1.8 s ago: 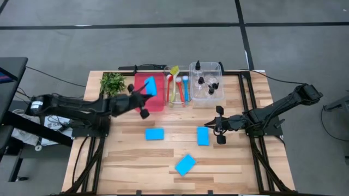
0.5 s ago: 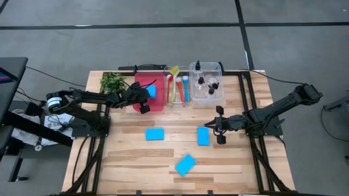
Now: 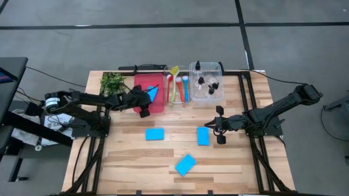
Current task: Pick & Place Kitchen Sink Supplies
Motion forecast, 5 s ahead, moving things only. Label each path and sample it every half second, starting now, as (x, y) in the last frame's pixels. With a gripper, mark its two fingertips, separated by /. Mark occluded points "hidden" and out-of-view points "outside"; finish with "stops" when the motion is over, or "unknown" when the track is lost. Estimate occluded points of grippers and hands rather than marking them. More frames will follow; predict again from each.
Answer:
blue sponge: (154, 134) (154, 134) (154, 134) (155, 134) (155, 134) (156, 134) (158, 132) (157, 117) (150, 101) (149, 103) (148, 104)
left gripper: (147, 90)/(152, 102) (150, 105)/(153, 117) (152, 120)/(153, 132) (154, 131)/(154, 140) (155, 133)/(155, 138) (156, 135)/(156, 137) (156, 135)/(156, 137) (155, 121)/(155, 122) (150, 106)/(151, 108) (151, 108)/(151, 112) (152, 111)/(152, 115)

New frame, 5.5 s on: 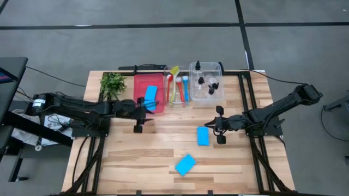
blue sponge: (203, 136) (203, 136) (203, 136) (203, 136) (203, 135) (198, 133) (185, 129) (179, 120) (177, 113) stops
left gripper: (153, 113)/(153, 119) (158, 120)/(157, 125) (160, 122)/(159, 127) (160, 122)/(160, 127) (161, 122)/(160, 127) (161, 121)/(161, 126) (165, 119)/(165, 124) (165, 112)/(166, 115) (165, 106)/(166, 109) stops
right gripper: (204, 124)/(204, 126) (205, 127)/(206, 129) (203, 132)/(205, 136) (203, 137)/(205, 144) (204, 139)/(205, 143) (200, 139)/(200, 141) (187, 136)/(188, 138) (181, 127)/(181, 128) (177, 120)/(177, 122) stops

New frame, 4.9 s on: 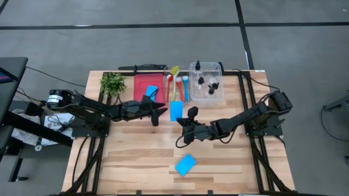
blue sponge: (176, 111) (177, 111) (177, 111) (177, 111) (177, 111) (177, 111) (177, 111) (176, 112) (176, 113) (174, 108) (154, 91)
left gripper: (166, 104)/(168, 108) (166, 104)/(168, 109) (166, 104)/(168, 109) (167, 106)/(168, 111) (169, 107)/(171, 111) (171, 107)/(173, 111) (173, 107)/(176, 112) (174, 111)/(175, 112) (174, 110)/(175, 111) (172, 105)/(173, 106) (152, 90)/(154, 92)
right gripper: (176, 118)/(176, 120) (177, 118)/(177, 120) (177, 118)/(177, 120) (177, 118)/(177, 120) (176, 118)/(176, 120) (176, 118)/(176, 120) (176, 118)/(176, 120) (176, 119)/(176, 121) (176, 119)/(175, 122) (180, 126)/(180, 133) (191, 123)/(190, 131)

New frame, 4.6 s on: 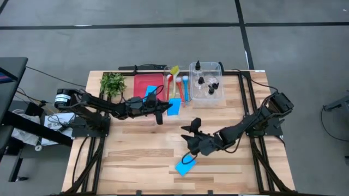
blue sponge: (174, 107) (149, 87) (145, 87) (142, 91) stops
blue sponge: (185, 165) (185, 165) (185, 165) (185, 165) (185, 165) (185, 165) (184, 163) (187, 159) (185, 154) (180, 147) (174, 138)
left gripper: (172, 104)/(173, 105) (147, 87)/(149, 89) (145, 85)/(147, 87) (139, 84)/(148, 92) (140, 87)/(153, 96) (160, 95)/(164, 113) (160, 95)/(164, 113) (159, 94)/(164, 113) (163, 105)/(166, 115) (169, 114)/(170, 119) (173, 119)/(173, 124)
right gripper: (181, 127)/(181, 135) (193, 122)/(192, 130) (196, 120)/(194, 128) (195, 122)/(194, 131) (193, 145)/(198, 152) (187, 149)/(192, 157) (187, 152)/(190, 156) (189, 149)/(190, 150) (186, 144)/(188, 145) (182, 137)/(183, 139) (177, 130)/(178, 131)

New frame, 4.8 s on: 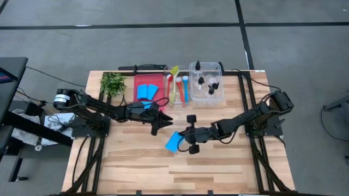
blue sponge: (175, 142) (171, 133) (168, 127) (169, 125) (167, 120) (157, 101) (150, 89) (151, 89) (152, 94) stops
left gripper: (173, 119)/(173, 123) (171, 121)/(173, 125) (170, 122)/(172, 126) (171, 122)/(172, 123) (169, 117)/(170, 118) (157, 99)/(158, 100) (150, 87)/(151, 89) (151, 87)/(152, 88) (146, 84)/(154, 88) (143, 79)/(151, 92) (140, 92)/(143, 102)
right gripper: (178, 133)/(179, 134) (176, 125)/(176, 127) (173, 119)/(174, 121) (175, 119)/(175, 122) (180, 118)/(179, 125) (189, 122)/(188, 128) (193, 122)/(192, 129) (192, 124)/(191, 129) (192, 124)/(191, 130) (196, 116)/(194, 121) (199, 121)/(199, 127)

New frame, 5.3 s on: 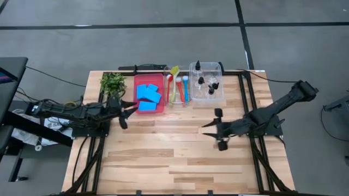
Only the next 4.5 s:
left gripper: (137, 103)/(138, 108) (135, 108)/(136, 113) (136, 109)/(137, 114) (137, 109)/(137, 114) (134, 103)/(135, 107) (131, 97)/(133, 100) stops
right gripper: (201, 127)/(202, 133) (221, 130)/(223, 137) (222, 131)/(225, 137) (222, 132)/(226, 138) (221, 126)/(223, 132) (219, 121)/(220, 127) stops

